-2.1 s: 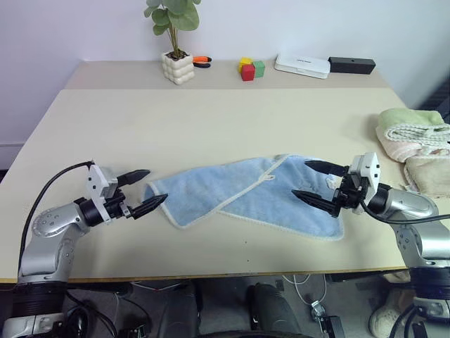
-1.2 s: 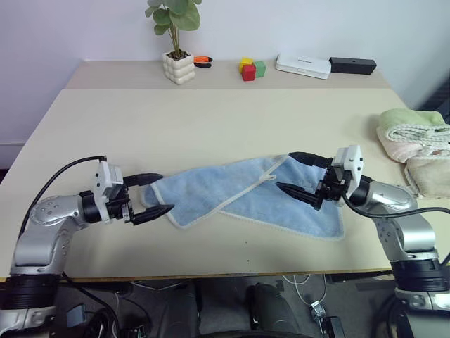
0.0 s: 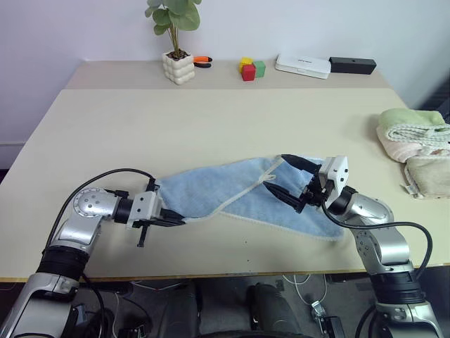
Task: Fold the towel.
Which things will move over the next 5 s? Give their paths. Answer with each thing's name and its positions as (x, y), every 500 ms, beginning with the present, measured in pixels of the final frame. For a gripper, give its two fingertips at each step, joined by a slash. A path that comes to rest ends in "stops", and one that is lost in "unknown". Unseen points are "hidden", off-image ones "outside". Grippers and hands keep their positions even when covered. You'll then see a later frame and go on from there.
light blue towel: (252, 194) (254, 194) (256, 194) (259, 194) (249, 182) (226, 138) (221, 127) (223, 170) (226, 178) (230, 175) (231, 175)
left gripper: (184, 218)/(186, 223) (177, 209)/(179, 214) (170, 200)/(172, 205) (162, 192)/(166, 196) (155, 157)/(159, 160) (137, 96)/(140, 99) (127, 105)/(130, 109) (122, 168)/(126, 172) (122, 171)/(125, 174) (137, 146)/(141, 150) (144, 148)/(148, 151)
right gripper: (281, 156)/(263, 182) (291, 154)/(277, 173) (301, 156)/(293, 167) (311, 158)/(309, 161) (312, 147)/(309, 150) (308, 101)/(305, 104) (313, 115)/(309, 119) (321, 169)/(315, 174) (328, 168)/(322, 173) (319, 157)/(314, 161) (313, 158)/(309, 161)

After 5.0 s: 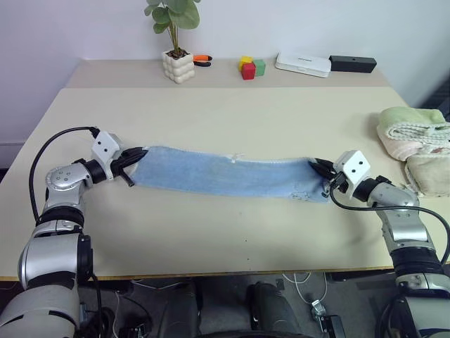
light blue towel: (231, 175) (230, 177) (230, 177) (230, 177) (230, 178) (231, 179) (231, 179) (231, 179) (232, 178) (237, 177) (242, 176)
left gripper: (144, 148)/(148, 151) (138, 146)/(156, 161) (152, 136)/(165, 142) (181, 136)/(184, 136) (164, 146)/(172, 147) (161, 147)/(175, 159) (169, 152)/(175, 176) (177, 156)/(179, 185) (175, 159)/(179, 188) stops
right gripper: (313, 158)/(309, 161) (318, 150)/(299, 170) (307, 144)/(294, 155) (288, 153)/(285, 154) (315, 158)/(307, 159) (331, 164)/(319, 159) (333, 196)/(327, 182) (322, 209)/(316, 189) (318, 198)/(313, 179) (319, 185)/(315, 173) (320, 172)/(317, 167)

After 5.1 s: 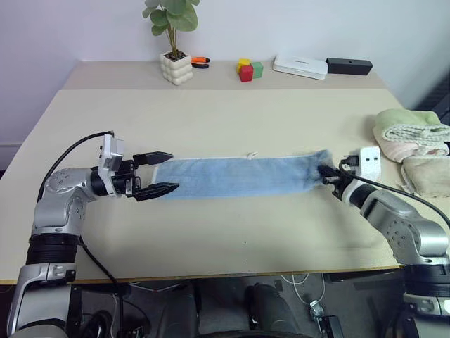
light blue towel: (243, 176) (228, 174) (219, 176) stops
left gripper: (173, 156)/(179, 185) (171, 156)/(179, 185) (169, 159)/(177, 188) (168, 158)/(177, 187) (170, 156)/(178, 186) (170, 160)/(180, 185) (172, 175)/(180, 177) (166, 194)/(174, 183) (161, 199)/(162, 178) (161, 196)/(161, 180) (163, 193)/(163, 185)
right gripper: (320, 170)/(318, 166) (267, 166)/(264, 164) (234, 179)/(232, 179) (232, 178)/(221, 187) (239, 156)/(231, 165) (240, 155)/(237, 159) (233, 162)/(225, 172) (241, 144)/(224, 165) (261, 150)/(249, 179) stops

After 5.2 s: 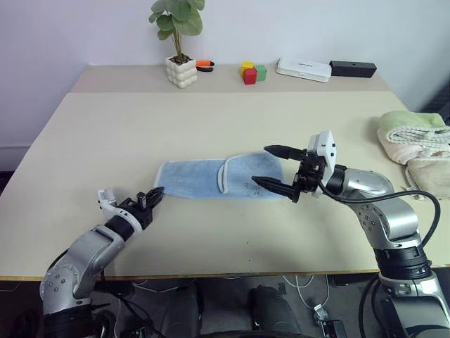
light blue towel: (221, 177) (237, 174) (251, 174) stops
left gripper: (163, 192)/(164, 187) (198, 177)/(200, 174) (259, 171)/(261, 173) (273, 166)/(280, 172) (275, 161)/(287, 170) (267, 148)/(276, 151) (255, 153)/(260, 154) (243, 157)/(245, 156) (220, 142)/(238, 147) (199, 145)/(210, 165) (191, 146)/(201, 171)
right gripper: (264, 148)/(251, 177) (297, 156)/(285, 184) (323, 164)/(309, 190) (322, 153)/(306, 175) (316, 137)/(297, 156) (294, 135)/(282, 144) (283, 147)/(276, 152) (277, 157)/(274, 158) (306, 139)/(286, 137) (288, 167)/(281, 163) (274, 180)/(270, 174)

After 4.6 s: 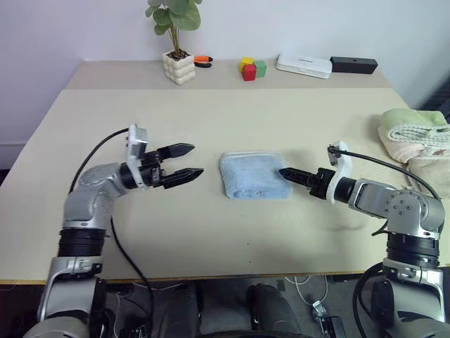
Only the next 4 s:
light blue towel: (257, 176) (252, 175) (286, 169) (328, 162) (353, 179) (346, 185) (349, 189) stops
left gripper: (195, 146)/(204, 170) (191, 146)/(200, 171) (196, 141)/(206, 163) (200, 133)/(211, 155) (220, 129)/(229, 153) (217, 152)/(219, 180) (219, 156)/(221, 184) (217, 155)/(220, 182) (214, 152)/(219, 179)
right gripper: (283, 175)/(279, 170) (272, 181)/(267, 175) (298, 176)/(295, 171) (338, 169)/(336, 163) (361, 190)/(361, 184) (340, 196)/(341, 189) (345, 199)/(345, 180) (389, 188)/(374, 170) (397, 139)/(356, 137)

